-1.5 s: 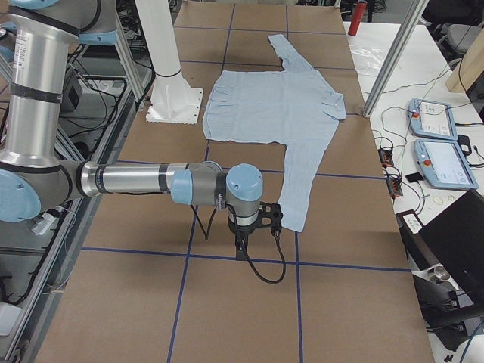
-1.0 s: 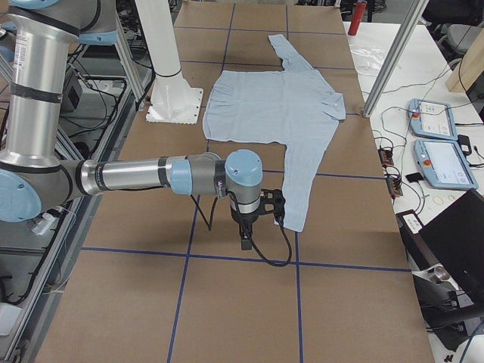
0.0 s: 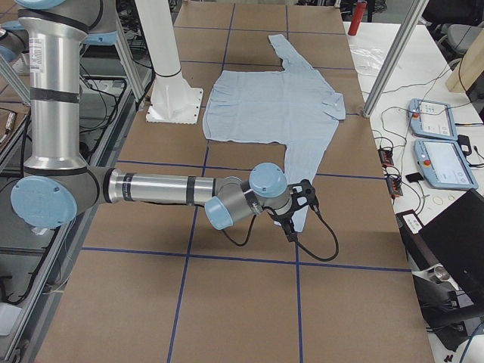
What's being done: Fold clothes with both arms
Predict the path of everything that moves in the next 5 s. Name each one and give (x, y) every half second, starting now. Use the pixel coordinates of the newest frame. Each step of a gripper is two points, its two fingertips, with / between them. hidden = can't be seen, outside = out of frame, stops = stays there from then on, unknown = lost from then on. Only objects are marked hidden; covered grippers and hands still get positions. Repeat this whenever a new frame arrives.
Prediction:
robot's right gripper: (283, 211)/(292, 235) (298, 207)/(303, 229) (301, 213)/(304, 233) (297, 219)/(300, 235) (297, 221)/(300, 234) (297, 223)/(299, 233) (299, 224)/(299, 224) (308, 200)/(308, 200) (317, 154)/(317, 154) (314, 110)/(314, 110) (308, 76)/(308, 76)

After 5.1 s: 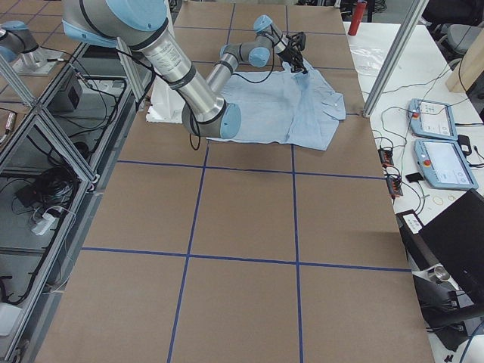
robot's left gripper: outside outside outside outside outside/(283, 5) (279, 15)/(277, 19) (275, 25)/(274, 29) (272, 32)/(271, 35) (271, 34)/(270, 38) stops
robot's right gripper: (306, 73)/(306, 73) (299, 73)/(299, 73) (298, 60)/(297, 67) (313, 64)/(311, 75) (324, 93)/(326, 106) (323, 132)/(330, 148) (315, 147)/(323, 164) (313, 149)/(321, 167) (312, 151)/(320, 169) stops

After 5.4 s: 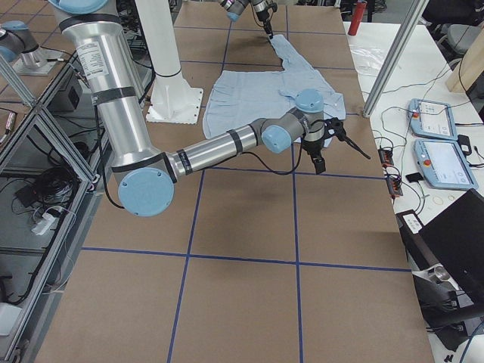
robot's left gripper: (272, 37)/(272, 40) (272, 38)/(272, 39) (272, 39)/(272, 39) (281, 44)/(281, 44) (299, 48)/(299, 48) (310, 58)/(310, 58) (305, 75)/(305, 75) (295, 92)/(295, 92) (287, 106)/(286, 108) (285, 99)/(280, 106) (273, 75)/(267, 82)
robot's right gripper: (310, 155)/(319, 172) (310, 155)/(319, 173) (310, 154)/(319, 172) (310, 154)/(319, 172) (310, 154)/(319, 172) (310, 154)/(319, 172) (310, 154)/(319, 172) (311, 154)/(319, 172) (311, 155)/(318, 173) (308, 146)/(313, 164) (278, 126)/(277, 143)

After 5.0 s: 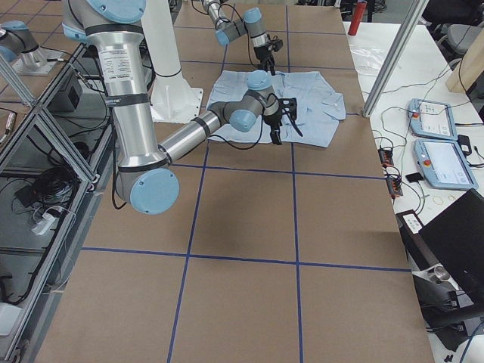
robot's left gripper: (274, 77)/(268, 84) (248, 63)/(245, 69) (225, 68)/(224, 74) (224, 71)/(223, 77) (225, 71)/(224, 77) (226, 72)/(225, 77) (226, 75)/(225, 75) (225, 76)/(225, 76) (227, 75)/(227, 75) stops
robot's right gripper: (280, 127)/(280, 144) (241, 122)/(238, 138) (230, 118)/(227, 134) (229, 118)/(227, 134) (230, 118)/(227, 134) (230, 118)/(227, 134) (229, 119)/(227, 135) (227, 124)/(223, 138) (219, 132)/(217, 141) (214, 134)/(212, 142) (211, 135)/(210, 143)

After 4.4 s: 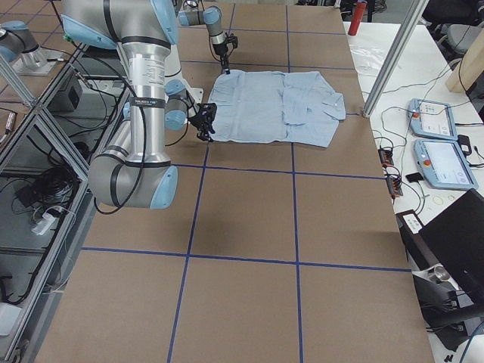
light blue shirt: (275, 107) (275, 107) (275, 107) (274, 107) (269, 106) (265, 106) (263, 105) (271, 106) (277, 107) stops
robot's left gripper: (229, 74)/(229, 74) (230, 74)/(230, 74) (230, 74)/(230, 74) (229, 73)/(229, 73) (218, 48)/(218, 48) (211, 36)/(211, 36) (249, 53)/(249, 53) (280, 49)/(280, 49) (294, 66)/(294, 66) (297, 71)/(297, 71) (293, 64)/(292, 69)
robot's right gripper: (214, 134)/(213, 142) (212, 135)/(210, 143) (211, 136)/(210, 140) (212, 136)/(212, 136) (203, 111)/(203, 111) (201, 98)/(201, 98) (238, 94)/(238, 94) (278, 96)/(278, 96) (303, 120)/(303, 120) (308, 129)/(308, 130) (305, 121)/(304, 129)

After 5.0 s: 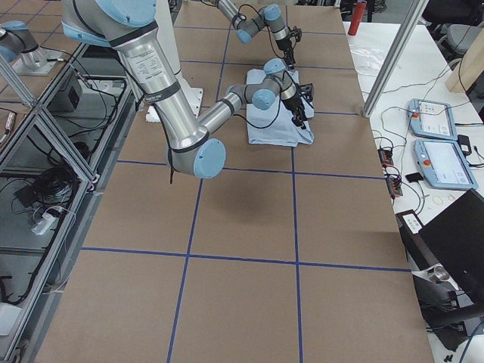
light blue shirt: (278, 108) (278, 108) (278, 108) (278, 108) (278, 105) (280, 97) (286, 92) (299, 91) stops
robot's left gripper: (294, 65)/(293, 69) (273, 62)/(270, 69) (256, 71)/(254, 77) (253, 75)/(252, 79) (253, 76)/(252, 76) (270, 63)/(270, 63) (308, 59)/(308, 59) (333, 67)/(333, 67) (326, 56)/(324, 62) (308, 42)/(304, 50) (301, 39)/(297, 46)
robot's right gripper: (305, 122)/(305, 129) (299, 116)/(298, 130) (299, 116)/(297, 130) (299, 116)/(297, 130) (298, 116)/(297, 130) (297, 115)/(296, 129) (292, 111)/(291, 125) (287, 104)/(285, 119) (283, 94)/(278, 108) (269, 90)/(260, 101) (264, 93)/(255, 99)

